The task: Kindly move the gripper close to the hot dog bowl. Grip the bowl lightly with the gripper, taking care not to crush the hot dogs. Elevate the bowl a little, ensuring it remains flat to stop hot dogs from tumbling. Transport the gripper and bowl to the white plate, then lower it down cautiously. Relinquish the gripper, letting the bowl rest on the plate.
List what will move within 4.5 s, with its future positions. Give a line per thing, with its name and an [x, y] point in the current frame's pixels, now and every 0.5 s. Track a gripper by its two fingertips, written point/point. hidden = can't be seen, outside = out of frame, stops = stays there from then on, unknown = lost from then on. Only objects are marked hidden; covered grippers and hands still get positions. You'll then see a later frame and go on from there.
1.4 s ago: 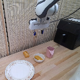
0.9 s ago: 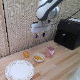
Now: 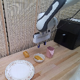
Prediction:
small white bowl: [39, 58] [39, 58] [39, 58] [40, 57] [39, 56] [39, 54] [38, 52] [34, 52] [29, 52] [24, 53]
yellow hot dog: [39, 58] [39, 58] [39, 58] [39, 57] [39, 56] [38, 54] [38, 52] [35, 52] [30, 53] [25, 53]
yellow hot dog: [37, 57] [37, 57] [37, 58] [38, 57] [38, 55] [37, 53] [36, 51] [32, 50] [27, 51] [21, 51]
gripper: [45, 44]/[40, 46] [45, 49]/[40, 51] [44, 53]/[40, 55] [44, 53]/[39, 55] [42, 53]/[40, 54] [42, 54]/[41, 54] [41, 52]/[41, 52] [42, 43]/[42, 43] [37, 40]/[37, 40] [29, 47]/[29, 47]

